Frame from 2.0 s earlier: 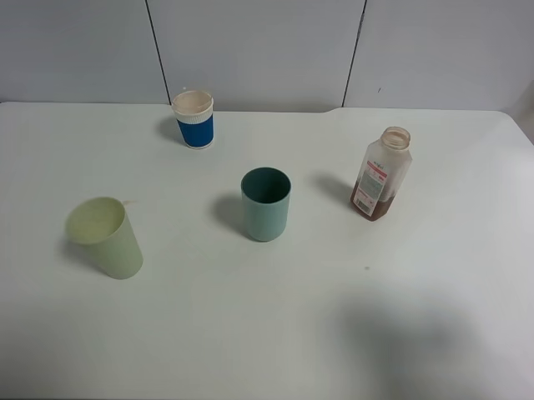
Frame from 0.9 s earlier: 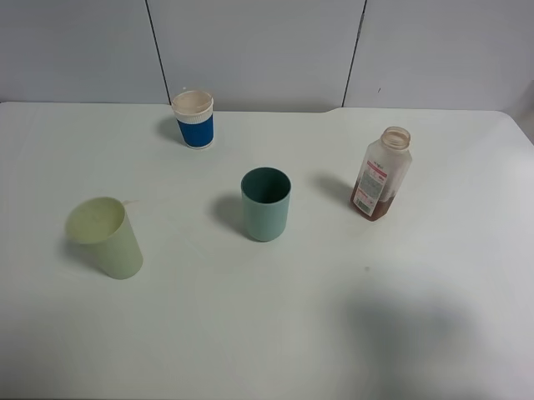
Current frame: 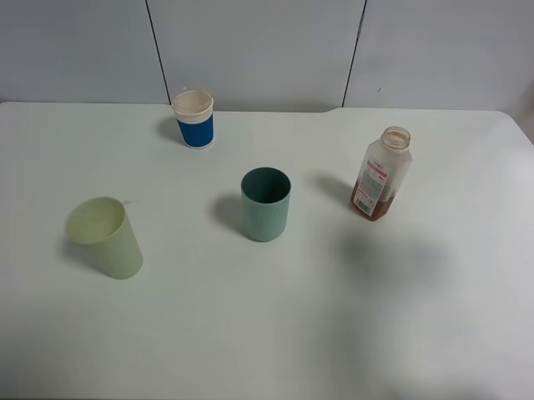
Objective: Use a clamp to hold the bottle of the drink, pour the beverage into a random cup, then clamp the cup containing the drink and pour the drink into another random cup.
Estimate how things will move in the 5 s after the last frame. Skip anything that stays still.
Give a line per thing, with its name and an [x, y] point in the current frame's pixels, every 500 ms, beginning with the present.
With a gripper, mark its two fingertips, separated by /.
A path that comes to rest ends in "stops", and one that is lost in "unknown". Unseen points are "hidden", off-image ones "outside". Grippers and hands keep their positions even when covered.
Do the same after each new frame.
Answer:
black robot gripper: outside outside [512, 223]/[487, 198] [490, 222]/[463, 198] [464, 237]/[434, 212] [437, 242]/[407, 219] [416, 242]/[388, 219] [396, 242]/[368, 218] [383, 238]/[357, 213] [372, 232]/[348, 207] [365, 225]/[354, 197]

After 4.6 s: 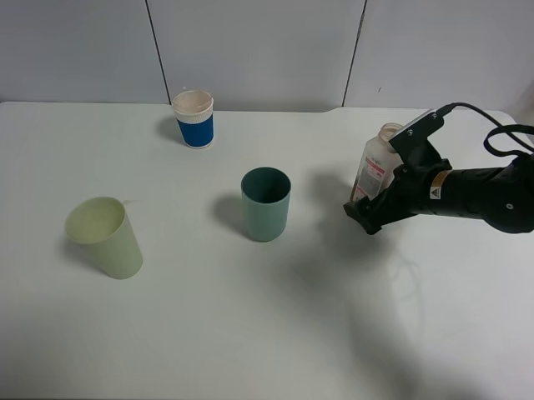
clear plastic drink bottle: [378, 170] [375, 169] [369, 172] [379, 175] [387, 164] [369, 141] [348, 126] [330, 132] [333, 145] [336, 143] [331, 137]
black robot gripper: [370, 232]/[345, 206] [364, 224]/[356, 195] [355, 222]/[353, 193] [359, 219]/[363, 193] [362, 204]/[373, 180] [347, 179]/[360, 153] [330, 165]/[343, 137] [320, 176]/[330, 143] [332, 190]/[337, 155] [347, 192]/[345, 155] [349, 189]/[343, 152]

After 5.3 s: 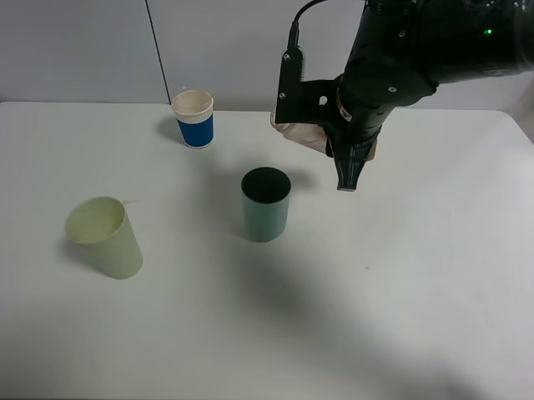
clear plastic drink bottle: [325, 134] [321, 133] [320, 139] [324, 142] [321, 146] [326, 147] [321, 141] [316, 136] [320, 135] [322, 133] [321, 131]
black robot gripper: [346, 188]/[338, 151] [348, 189]/[336, 151] [354, 195]/[337, 155] [362, 198]/[341, 159] [361, 201]/[339, 162] [365, 203]/[343, 164] [357, 197]/[337, 158] [351, 191]/[331, 152] [357, 189]/[335, 151] [363, 185]/[339, 149] [367, 180]/[339, 146]

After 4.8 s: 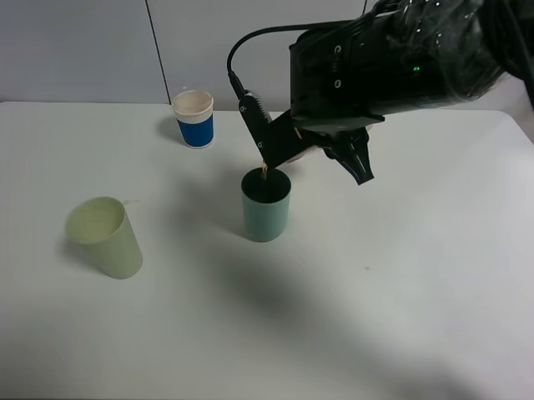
clear plastic drink bottle: [320, 131] [321, 130] [323, 130] [324, 129] [326, 128] [328, 127] [329, 124] [326, 123] [313, 128] [305, 126] [303, 121]
black robot gripper: [365, 181]/[339, 147] [369, 179]/[341, 146] [373, 177]/[343, 144] [376, 175]/[345, 143] [380, 173]/[348, 141] [384, 170]/[351, 139] [385, 166]/[351, 137] [384, 163]/[349, 134] [372, 169]/[337, 140] [365, 166]/[330, 138] [365, 159]/[329, 132]

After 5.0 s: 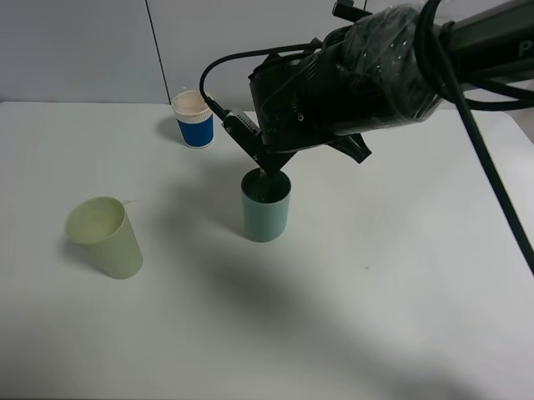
clear plastic drink bottle: [303, 121] [299, 119] [296, 116] [294, 114] [292, 112] [286, 114] [283, 116] [286, 120] [289, 123] [297, 122] [312, 111]
black robot gripper: [365, 158]/[329, 132] [362, 154]/[326, 129] [360, 149]/[323, 125] [360, 144]/[322, 121] [359, 140]/[320, 118] [354, 138]/[315, 119] [351, 140]/[313, 121] [353, 147]/[315, 126] [355, 155]/[317, 131] [353, 164]/[322, 134] [338, 168]/[327, 130]

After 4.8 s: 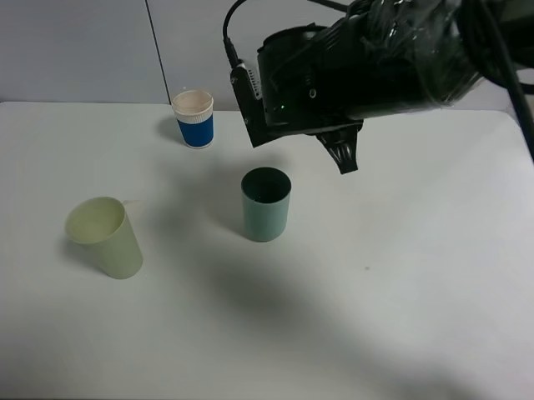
clear plastic drink bottle: [309, 116] [316, 105] [325, 98] [339, 101] [351, 105] [357, 99] [352, 94] [344, 105] [348, 114] [351, 123] [351, 122]
black robot gripper: [349, 172]/[329, 133] [321, 162]/[324, 124] [303, 152]/[322, 117] [313, 145]/[331, 115] [324, 142]/[343, 115] [334, 136]/[352, 110] [332, 132]/[347, 105] [327, 143]/[338, 117] [331, 151]/[339, 127] [335, 159]/[340, 137] [334, 158]/[339, 136]

